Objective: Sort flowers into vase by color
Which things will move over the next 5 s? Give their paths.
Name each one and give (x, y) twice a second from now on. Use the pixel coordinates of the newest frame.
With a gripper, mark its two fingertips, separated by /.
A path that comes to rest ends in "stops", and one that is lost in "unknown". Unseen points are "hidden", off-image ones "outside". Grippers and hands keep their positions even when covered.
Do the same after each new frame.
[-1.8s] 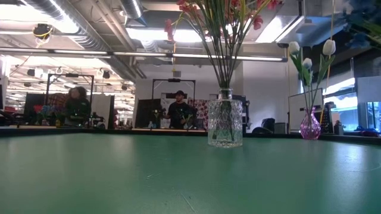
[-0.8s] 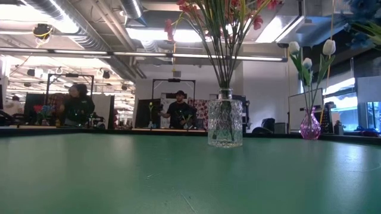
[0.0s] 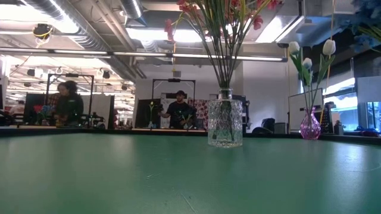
blue artificial flower sprig: hidden hidden hidden hidden hidden (370, 18) (366, 21) (365, 23) (364, 24) stops
robot's right gripper: outside outside outside outside outside outside outside outside outside (363, 17)/(363, 18) (336, 45)/(337, 45)

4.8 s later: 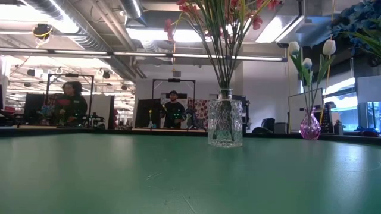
robot's left gripper: outside outside outside outside outside (76, 2)/outside (70, 23)/(54, 13) (70, 28)/(54, 19) stops
robot's right gripper: (340, 36)/(340, 37) (342, 64)/(343, 65) (341, 76)/(342, 76) stops

